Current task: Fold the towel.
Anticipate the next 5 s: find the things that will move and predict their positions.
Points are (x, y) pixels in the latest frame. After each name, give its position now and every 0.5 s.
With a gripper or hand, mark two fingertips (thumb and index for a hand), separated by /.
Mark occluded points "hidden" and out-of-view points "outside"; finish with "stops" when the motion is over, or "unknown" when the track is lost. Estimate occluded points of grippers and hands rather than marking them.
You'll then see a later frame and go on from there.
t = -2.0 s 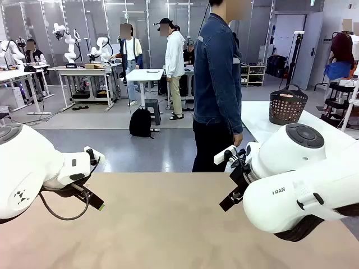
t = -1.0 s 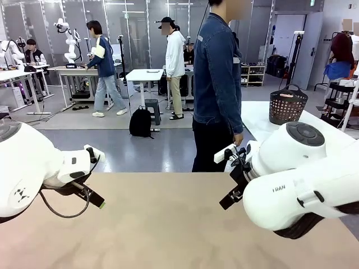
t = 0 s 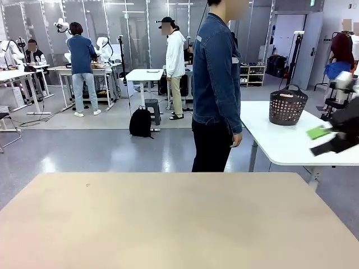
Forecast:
black perforated basket: (288, 107) (288, 107) (288, 107) (288, 107) (288, 107) (288, 107) (277, 97) (255, 107) (239, 135) (260, 164) (264, 170)
pink towel: (287, 107) (287, 107) (287, 107) (287, 107) (287, 107) (287, 107) (277, 96) (255, 107) (238, 134) (259, 162) (262, 170)
hand on the left: (238, 143)/(231, 147) (238, 143)/(230, 147) (237, 143)/(230, 146) (250, 126)/(245, 131) (271, 98)/(270, 105) (288, 94)/(294, 103) (269, 89)/(274, 97) (234, 95)/(240, 105) (210, 110)/(213, 123) (229, 132)/(228, 147) (254, 140)/(253, 149)
hand on the right: outside outside outside outside outside outside (243, 111)/(240, 115) (243, 103)/(248, 106) (245, 113)/(253, 112) (273, 138)/(281, 137) (281, 150)/(288, 144)
robot's right gripper: (310, 154)/(308, 137) outside outside stops

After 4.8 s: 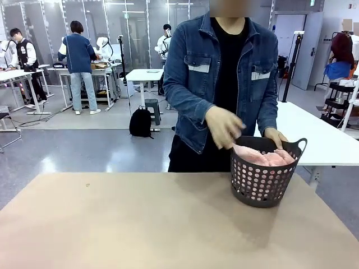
pink towel: (263, 170) (261, 171) (232, 137) (203, 102) (174, 154) (156, 193) (157, 184) (164, 176) (171, 170) (164, 168) (154, 168)
hand on the left: (244, 127)/(239, 137) (268, 160)/(274, 165) (224, 114)/(226, 120) (180, 68)/(177, 76) (161, 111)/(157, 123) (150, 144)/(149, 155) (145, 129)/(149, 134) (143, 132)/(143, 139) (139, 131)/(139, 139) (116, 123)/(121, 133) (89, 118)/(99, 129)
hand on the right: (280, 149)/(288, 144) (282, 150)/(288, 144) (283, 148)/(287, 144) (285, 146)/(286, 144) (254, 127)/(262, 129) (205, 117)/(213, 123) (158, 124)/(156, 132) (187, 117)/(184, 127) (209, 113)/(206, 122) (212, 117)/(206, 127) (213, 120)/(206, 131)

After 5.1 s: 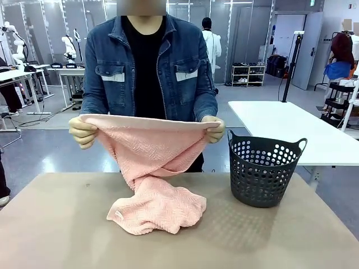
hand on the left: (86, 118)/(97, 128) (87, 118)/(95, 128) (98, 115)/(101, 126) (97, 115)/(100, 125) (96, 114)/(99, 124) (96, 113)/(98, 124) stops
hand on the right: (214, 120)/(208, 130) (218, 120)/(213, 128) (225, 115)/(220, 123) (227, 114)/(223, 123) (229, 113)/(225, 122) (230, 112)/(227, 121) (231, 111)/(228, 120) stops
robot's left gripper: outside outside outside outside outside outside outside (26, 103)/(39, 74) (68, 106)/(79, 79) (92, 116)/(101, 92) (105, 126)/(114, 105)
robot's right gripper: outside outside outside outside (342, 99)/(351, 120) (341, 100)/(352, 122) (316, 90)/(328, 114) (266, 82)/(276, 109) (232, 77)/(239, 103) (216, 93)/(222, 115) (215, 104)/(220, 124)

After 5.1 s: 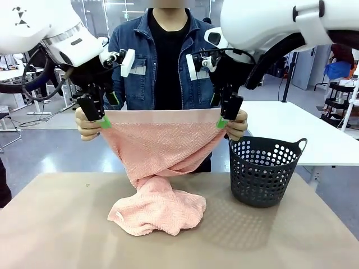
pink towel: (159, 165) (159, 165) (159, 165) (159, 165) (159, 165) (158, 165) (158, 165) (164, 131) (163, 145) (163, 159) (163, 159)
hand on the left: (97, 110)/(100, 122) (97, 110)/(101, 121) (97, 109)/(101, 121) (98, 110)/(102, 121) (99, 113)/(102, 121) (128, 158)/(136, 168) (131, 175)/(138, 187) (114, 96)/(118, 105) (122, 124)/(128, 134) (140, 156)/(148, 166) (151, 138)/(159, 145)
hand on the right: (233, 110)/(229, 119) (234, 110)/(229, 119) (234, 110)/(229, 119) (234, 110)/(229, 120) (233, 113)/(227, 123) (192, 156)/(184, 164) (184, 163)/(172, 171) (214, 85)/(209, 94) (207, 116)/(201, 126) (196, 151)/(187, 161) (194, 130)/(185, 139)
robot's left gripper: (107, 127)/(116, 105) (116, 127)/(119, 119) (116, 123)/(116, 123) stops
robot's right gripper: (214, 106)/(219, 126) (212, 117)/(216, 132) (211, 120)/(213, 129) (212, 126)/(212, 126) stops

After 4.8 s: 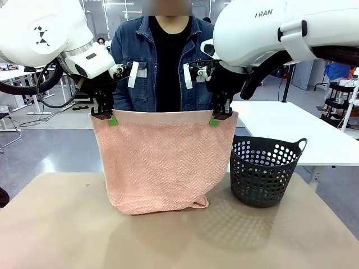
pink towel: (163, 159) (163, 159) (163, 151) (162, 147) (161, 141) (165, 148) (164, 149) (163, 149) (164, 155) stops
hand on the left: (149, 151)/(157, 160) (154, 118)/(163, 122) (153, 96)/(161, 103) (153, 75)/(161, 82) (147, 62)/(154, 63) (128, 74)/(134, 77) (119, 83)/(125, 88) (112, 90)/(119, 97) (100, 102)/(104, 111) (97, 108)/(102, 118) (96, 111)/(103, 123)
hand on the right: (195, 146)/(186, 155) (194, 107)/(184, 114) (177, 88)/(171, 94) (167, 88)/(167, 96) (191, 122)/(189, 132) (210, 105)/(207, 113) (212, 100)/(205, 106) (213, 100)/(204, 105) (228, 103)/(225, 110) (232, 106)/(227, 116) (232, 109)/(225, 119)

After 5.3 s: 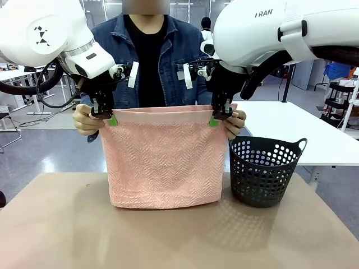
pink towel: (165, 156) (164, 156) (163, 154) (162, 151) stops
hand on the left: (95, 112)/(104, 123) (94, 111)/(101, 121) (92, 107)/(99, 117) (93, 103)/(99, 112) (91, 100)/(97, 108) (91, 98)/(97, 106) (91, 99)/(97, 107) (91, 98)/(97, 107) (93, 105)/(98, 114) (101, 142)/(104, 152) (109, 179)/(109, 189)
hand on the right: (232, 109)/(225, 118) (232, 108)/(225, 117) (232, 106)/(227, 114) (230, 98)/(224, 105) (231, 95)/(223, 102) (232, 93)/(226, 100) (233, 94)/(228, 102) (232, 93)/(227, 101) (230, 99)/(226, 107) (225, 132)/(223, 141) (219, 166)/(219, 176)
robot's left gripper: (115, 124)/(115, 124) (113, 128)/(116, 119) (111, 123)/(115, 107) (107, 105)/(111, 81) (108, 108)/(112, 85) (112, 111)/(116, 90) (116, 117)/(116, 116) (115, 120)/(116, 113) (112, 117)/(112, 116) stops
robot's right gripper: (212, 125)/(212, 126) (212, 122)/(213, 128) (213, 109)/(216, 126) (216, 87)/(219, 108) (214, 86)/(216, 106) (208, 93)/(211, 111) (212, 107)/(215, 119) (214, 114)/(215, 117) stops

